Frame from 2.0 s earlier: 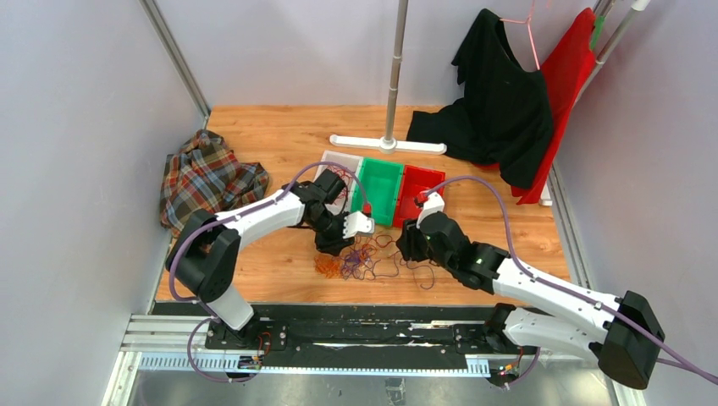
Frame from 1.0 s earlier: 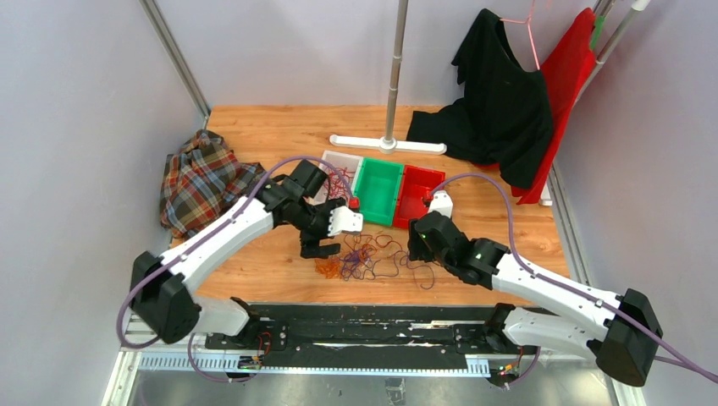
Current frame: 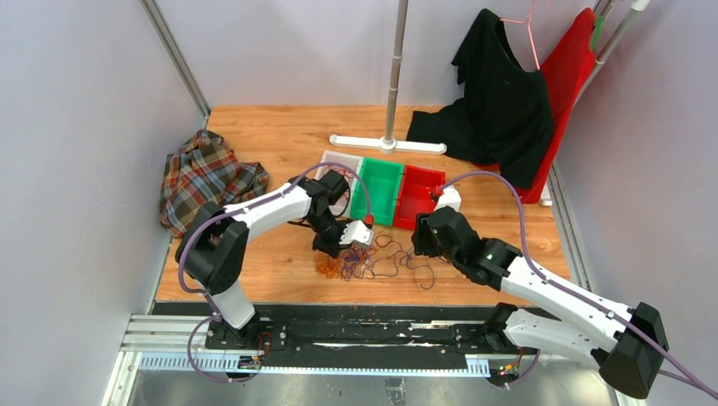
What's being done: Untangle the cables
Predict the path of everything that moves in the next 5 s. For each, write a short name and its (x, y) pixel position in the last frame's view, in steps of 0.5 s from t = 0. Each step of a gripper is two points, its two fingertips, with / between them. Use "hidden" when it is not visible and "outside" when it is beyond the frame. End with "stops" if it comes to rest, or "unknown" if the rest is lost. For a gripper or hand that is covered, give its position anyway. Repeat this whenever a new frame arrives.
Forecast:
purple cable: (359, 257) (356, 247) (350, 235) (345, 225) (338, 198) (333, 175) (336, 183) (348, 193) (395, 188) (423, 181) (422, 199)
robot's left gripper: (338, 257)/(337, 258) (335, 238)/(335, 238) (342, 202)/(342, 202) (337, 193)/(337, 193) (326, 168)/(326, 168) (303, 127)/(303, 127) (329, 159)/(329, 159) (334, 175)/(334, 175) (320, 166)/(333, 207) (315, 174)/(328, 214) (315, 177)/(327, 217)
robot's right gripper: (414, 237)/(430, 234) (407, 237)/(425, 233) (369, 220)/(387, 206) (332, 213)/(349, 196) (335, 231)/(346, 222) (355, 257)/(369, 247) (361, 218)/(381, 200) (339, 210)/(351, 192) (393, 173)/(394, 173) (426, 175)/(426, 175) (419, 183)/(436, 181)

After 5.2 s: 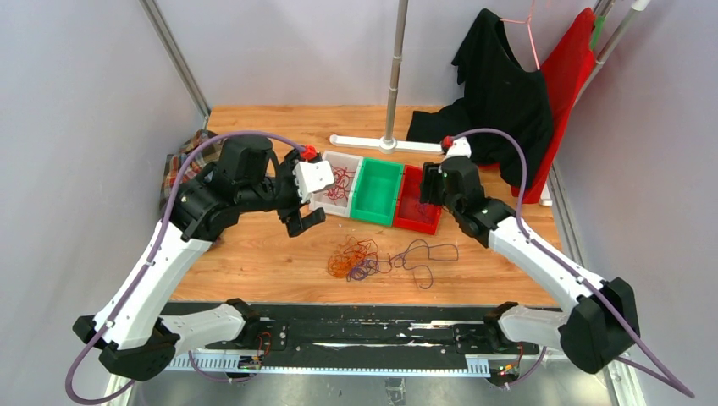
robot's left gripper: (314, 179)/(326, 219) (314, 194)/(323, 232) (311, 201)/(319, 239) (311, 205)/(317, 243) (307, 206)/(313, 245) (307, 204)/(313, 244) (307, 202)/(313, 243) (306, 203)/(312, 244) (321, 198)/(328, 238) (319, 202)/(326, 241) (316, 205)/(323, 244)
robot's right gripper: (419, 187)/(438, 186) (416, 269)/(434, 264) (421, 270)/(421, 270) (410, 262)/(424, 255) (412, 268)/(421, 264) (406, 277)/(417, 272) (408, 281)/(415, 278) (397, 246)/(397, 245) (366, 176)/(367, 175) (410, 236)/(432, 230) (428, 260)/(449, 257)

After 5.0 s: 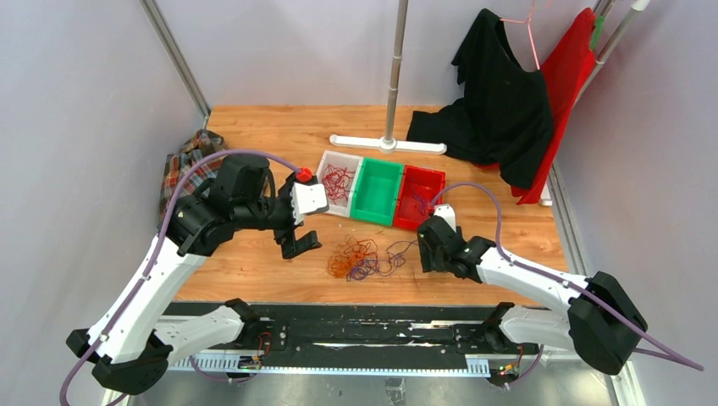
long purple cable: (406, 257) (406, 257) (404, 260) (401, 260) (388, 253) (375, 245) (359, 233) (334, 216) (321, 209) (304, 205) (293, 174)
purple cable: (363, 268) (363, 268) (363, 268) (363, 268) (363, 267) (363, 266) (360, 263) (342, 258) (335, 258) stops
robot's left gripper: (316, 205)/(323, 244) (315, 204)/(322, 244) (315, 203)/(321, 244) (314, 203)/(321, 244) (312, 203)/(319, 244) (318, 196)/(324, 238) (335, 190)/(346, 230) (338, 192)/(347, 228) (336, 202)/(336, 202) (326, 182)/(326, 182) (320, 160)/(320, 160)
robot's right gripper: (428, 261)/(449, 257) (426, 265)/(428, 265) (416, 264)/(431, 262) (413, 268)/(426, 267) (414, 261)/(415, 261) (384, 197)/(385, 197) (335, 183)/(335, 182) (293, 177)/(293, 176) (312, 194)/(317, 185) (344, 218)/(356, 195) (300, 227)/(311, 207)

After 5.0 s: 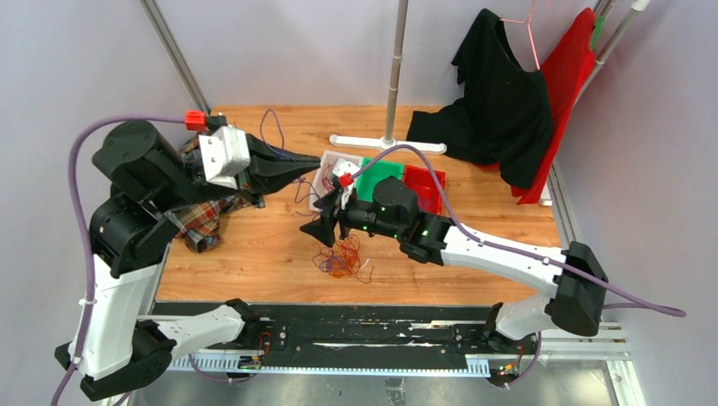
long purple cable: (294, 175) (252, 145) (282, 170) (311, 196) (332, 195) (398, 182) (425, 193) hidden hidden (418, 205) (418, 205)
robot's left gripper: (321, 162)/(321, 162) (277, 114)/(277, 114) (313, 147)/(313, 147) (335, 186)/(335, 186) (331, 193)/(332, 197) (306, 214)/(314, 253) (295, 220)/(301, 259) stops
robot's right gripper: (300, 228)/(312, 206) (320, 250)/(326, 242) (332, 227)/(348, 204) (321, 225)/(331, 194) (304, 209)/(304, 208) (396, 173)/(397, 173) (426, 191)/(427, 191) (418, 177)/(419, 177) (408, 196)/(409, 196) (407, 195)/(422, 191) (405, 174)/(413, 174)

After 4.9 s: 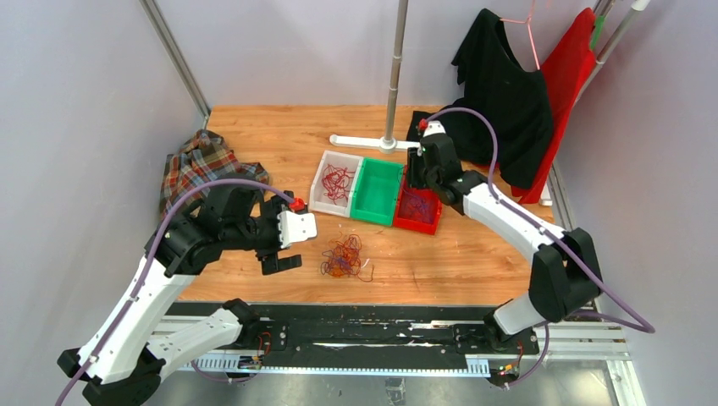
purple cable: (339, 261) (339, 261) (339, 261) (339, 261) (339, 260) (334, 254) (325, 245) (318, 235) (315, 230) (319, 238) (327, 225)
robot's left gripper: (295, 219)/(300, 259) (294, 217)/(300, 258) (298, 219)/(302, 258) (319, 241)/(321, 272) (330, 249)/(330, 257) (325, 238)/(325, 238) (314, 232)/(314, 232) (307, 225)/(307, 225) (299, 220)/(299, 220) (306, 224)/(306, 224) (309, 227)/(309, 228)
robot's right gripper: (407, 176)/(417, 175) (415, 195)/(416, 195) (420, 181)/(432, 180) (397, 221)/(411, 216) (399, 224)/(413, 221) (357, 244)/(370, 232) (325, 239)/(338, 221) (312, 230)/(324, 215) (313, 230)/(328, 210) (311, 235)/(319, 216) (301, 236)/(303, 229)

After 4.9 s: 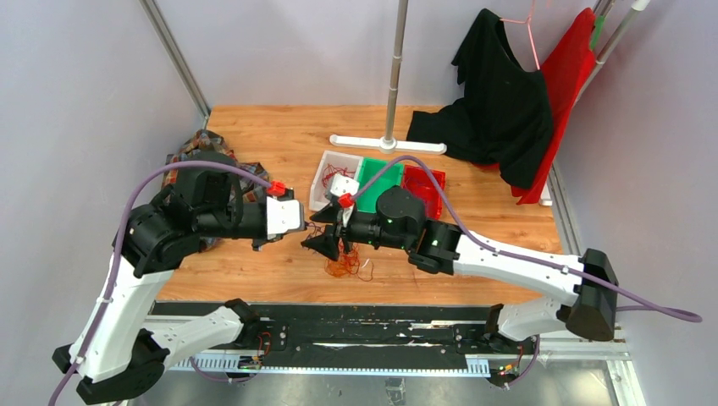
purple cable: (316, 233) (363, 197) (418, 197) stops
red cable: (347, 253) (347, 253) (347, 253) (347, 253) (347, 253) (347, 253) (347, 248) (342, 244) (328, 242) (317, 244) (317, 234)
robot's left gripper: (309, 227)/(309, 227) (298, 187)/(306, 232) (285, 171)/(298, 211) (277, 177)/(294, 214) (289, 202)/(306, 232) (296, 209)/(313, 236) (293, 209)/(310, 238) (301, 213)/(316, 242) (319, 216)/(325, 251) (324, 222)/(329, 242) (320, 223)/(320, 223)
robot's right gripper: (301, 242)/(308, 221) (355, 183)/(355, 183) (412, 175)/(413, 175) (409, 163)/(427, 160) (371, 201)/(388, 194) (351, 259)/(365, 248) (352, 239)/(353, 239) (348, 230)/(348, 230) (334, 226)/(335, 225) (327, 225)/(328, 225) (327, 224)/(331, 220)

